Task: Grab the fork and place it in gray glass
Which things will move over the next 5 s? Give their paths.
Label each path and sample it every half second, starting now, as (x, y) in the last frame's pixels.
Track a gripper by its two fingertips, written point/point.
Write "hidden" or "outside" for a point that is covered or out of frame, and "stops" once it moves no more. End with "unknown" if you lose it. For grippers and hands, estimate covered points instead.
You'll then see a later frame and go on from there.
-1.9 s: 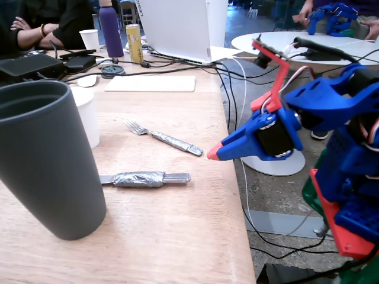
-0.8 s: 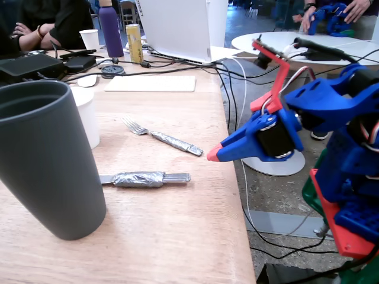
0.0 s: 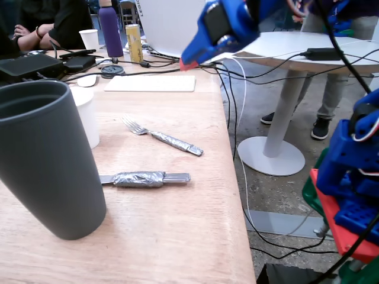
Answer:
fork with taped handle: (165, 138) (165, 138) (165, 138) (165, 138) (165, 138) (165, 138) (167, 121) (170, 104) (173, 86) (120, 33) (75, 61)
gripper: (184, 71)/(184, 71) (182, 103)/(182, 103) (176, 115)/(176, 115) (164, 125)/(164, 125) (177, 132)/(154, 143) (183, 140)/(161, 152) (186, 143)/(180, 147) (186, 143)/(183, 144) (191, 98)/(187, 99) (134, 51)/(131, 52) outside

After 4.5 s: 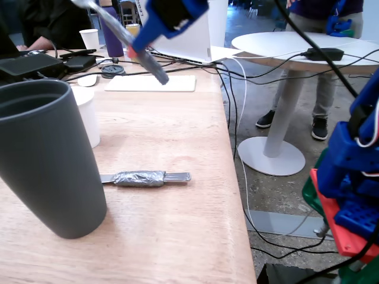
fork with taped handle: (120, 33) (75, 61) (30, 90) (2, 106) hidden hidden hidden hidden hidden hidden hidden
gripper: (134, 51)/(131, 52) outside outside outside outside outside (185, 102)/(172, 123) (212, 154)/(212, 154) stops

